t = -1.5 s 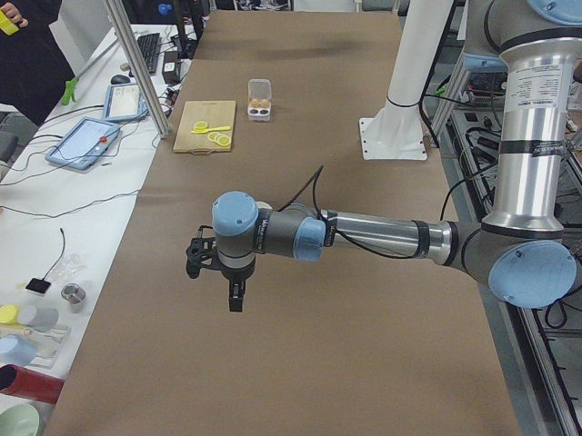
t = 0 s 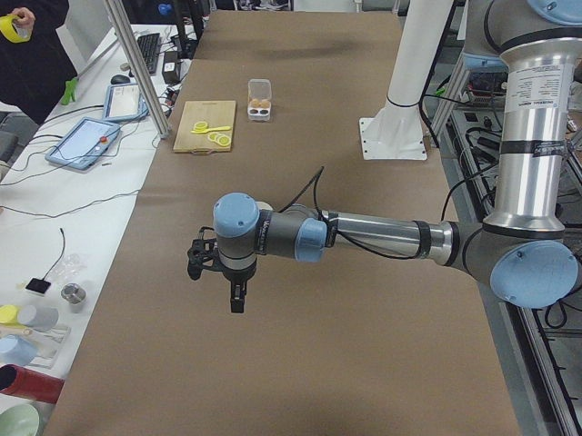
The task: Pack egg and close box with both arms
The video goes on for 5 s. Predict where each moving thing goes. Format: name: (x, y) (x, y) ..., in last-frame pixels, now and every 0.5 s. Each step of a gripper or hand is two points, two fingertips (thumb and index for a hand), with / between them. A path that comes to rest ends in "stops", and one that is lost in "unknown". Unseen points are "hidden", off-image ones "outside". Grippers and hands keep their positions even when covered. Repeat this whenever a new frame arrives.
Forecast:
yellow tape roll: (15, 28) (13, 31) (11, 34) (11, 35) (12, 34) (12, 33) (10, 29) (7, 26) (40, 48) (61, 62) (71, 70)
human hand on the right: (15, 15)/(15, 23) (11, 19)/(14, 27) (8, 23)/(12, 31) (7, 23)/(12, 31) (8, 21)/(12, 29) (7, 19)/(12, 27) (5, 17)/(11, 25) (2, 15)/(10, 24) (33, 37)/(42, 43) (53, 52)/(61, 57) (62, 64)/(70, 67)
robot's left gripper: (239, 307)/(242, 275) (238, 307)/(242, 274) (238, 306)/(241, 274) (230, 293)/(235, 262) (208, 246)/(217, 218) (216, 213)/(225, 190) (227, 205)/(235, 186) (241, 212)/(245, 194) (245, 219)/(247, 202) (249, 220)/(251, 205) (251, 224)/(254, 210)

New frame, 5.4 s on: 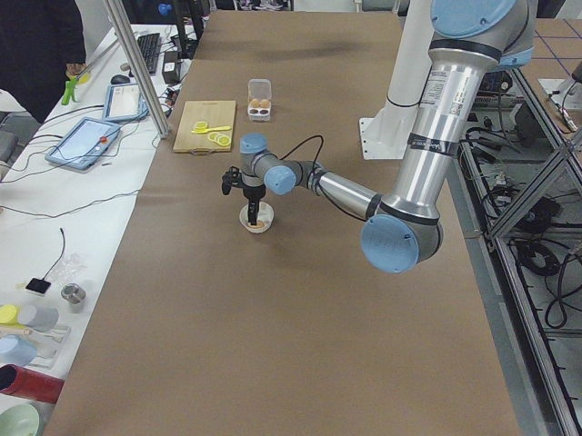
brown egg: (256, 223) (255, 225) (254, 224) (257, 222) (262, 218) (262, 217) (261, 212) (254, 189) (246, 166) (242, 144) (245, 126)
yellow tape roll: (79, 76) (79, 76) (79, 76) (79, 76) (79, 76) (79, 76) (78, 76) (74, 73) (70, 70) stops
robot's left gripper: (254, 225)/(256, 211) (256, 229)/(259, 215) (258, 229)/(260, 216) (260, 229)/(262, 215) (259, 228)/(262, 214) (259, 228)/(262, 215) (260, 222)/(262, 213) (257, 221)/(259, 211) (242, 195)/(243, 185) (242, 145)/(241, 135) (248, 125)/(247, 114)

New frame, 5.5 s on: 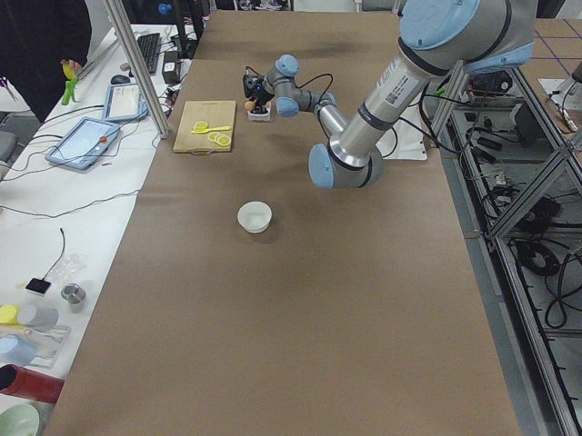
robot's left gripper: (252, 113)/(250, 103) (253, 110)/(252, 100) (255, 109)/(254, 100) (253, 110)/(253, 100) (256, 110)/(256, 101) (258, 111)/(257, 100) (259, 110)/(259, 92) (248, 114)/(247, 96) (244, 123)/(243, 104) (235, 124)/(236, 104) (227, 128)/(228, 108)
robot's right gripper: (284, 8)/(286, 2) (284, 8)/(285, 2) (284, 8)/(285, 2) (284, 8)/(285, 2) (284, 8)/(285, 2) (283, 8)/(285, 2) (281, 7)/(283, 2) (279, 13)/(280, 9) (274, 27)/(275, 23) (273, 43)/(273, 42) (267, 66)/(267, 66)

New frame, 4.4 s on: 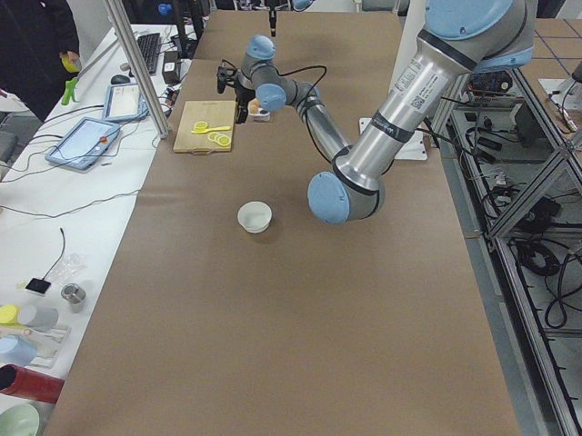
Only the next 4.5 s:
human hand on the right: (63, 56)/(73, 63) outside outside outside outside (83, 48)/(87, 54) (80, 44)/(84, 51) (76, 38)/(80, 47) outside outside
human hand on the left: (5, 93)/(3, 96) (17, 93)/(12, 98) (28, 94)/(21, 100) outside outside outside outside outside outside (55, 46)/(62, 50)
robot's left gripper: (238, 123)/(238, 103) (229, 127)/(230, 107) (225, 130)/(226, 109) (224, 131)/(225, 110) (223, 138)/(225, 118) (219, 155)/(222, 135) (207, 192)/(215, 171) (193, 226)/(205, 204) (189, 265)/(202, 238) (203, 303)/(210, 271)
robot's right gripper: (273, 38)/(273, 36) (270, 60)/(270, 60) (264, 78)/(264, 78) (260, 88)/(260, 88) (259, 102)/(259, 102) (256, 109)/(258, 108) (251, 81)/(255, 75) (260, 38)/(260, 29) (266, 12)/(265, 3) (275, 5)/outside

